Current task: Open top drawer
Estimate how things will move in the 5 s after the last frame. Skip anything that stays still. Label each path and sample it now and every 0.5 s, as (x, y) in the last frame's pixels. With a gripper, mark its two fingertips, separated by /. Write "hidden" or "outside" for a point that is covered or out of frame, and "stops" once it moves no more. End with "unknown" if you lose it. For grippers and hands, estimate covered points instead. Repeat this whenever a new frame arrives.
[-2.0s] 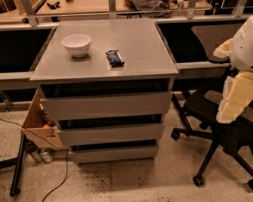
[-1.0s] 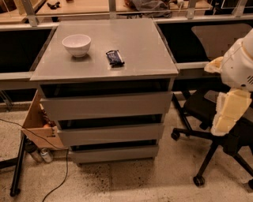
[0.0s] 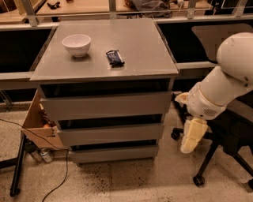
robot gripper with yellow fingers: (185, 150)/(176, 99) (163, 149)/(163, 103) (147, 141)/(155, 107) (133, 131)/(149, 110) (125, 118)/(145, 111) (123, 119)/(145, 113) (118, 116)/(142, 113) (109, 106)/(132, 105) (102, 100)/(125, 100) (104, 94)/(117, 95) (111, 90)/(113, 92)

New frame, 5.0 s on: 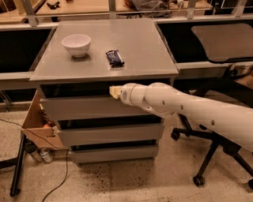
robot gripper with yellow fingers: (111, 90)/(113, 92) (110, 89)/(112, 91) (109, 87)/(111, 89) (106, 86)/(108, 88) (106, 88)/(108, 90) (109, 91)/(111, 93) (112, 94)/(113, 95) (113, 94)/(115, 96) (111, 94)/(112, 96) (109, 94)/(110, 96) (107, 95)/(109, 97)

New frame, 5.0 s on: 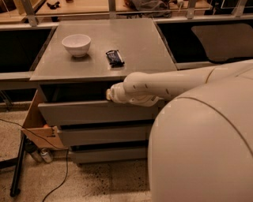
grey drawer: (106, 104) (106, 105) (106, 108) (105, 110) (105, 112) (105, 114) (104, 116) (104, 118) (104, 121) (104, 125) (103, 127)
robot gripper with yellow fingers: (107, 95)/(109, 97) (107, 97)/(109, 99) (109, 103)/(111, 105) (108, 107)/(110, 109) (107, 111)/(109, 113) (105, 115)/(108, 116) (104, 118)/(106, 120) (101, 123)/(104, 125) (99, 129)/(101, 131) (101, 137)/(103, 139) (104, 142)/(106, 143)

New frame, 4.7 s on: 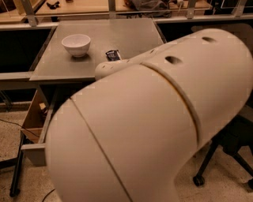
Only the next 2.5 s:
grey drawer: (104, 125) (103, 128) (103, 132) stops
robot gripper with yellow fingers: (102, 138)/(104, 140) (105, 143)/(107, 145) (110, 150)/(112, 151) (114, 150)/(117, 151) (119, 141)/(121, 143) (123, 128)/(126, 130)

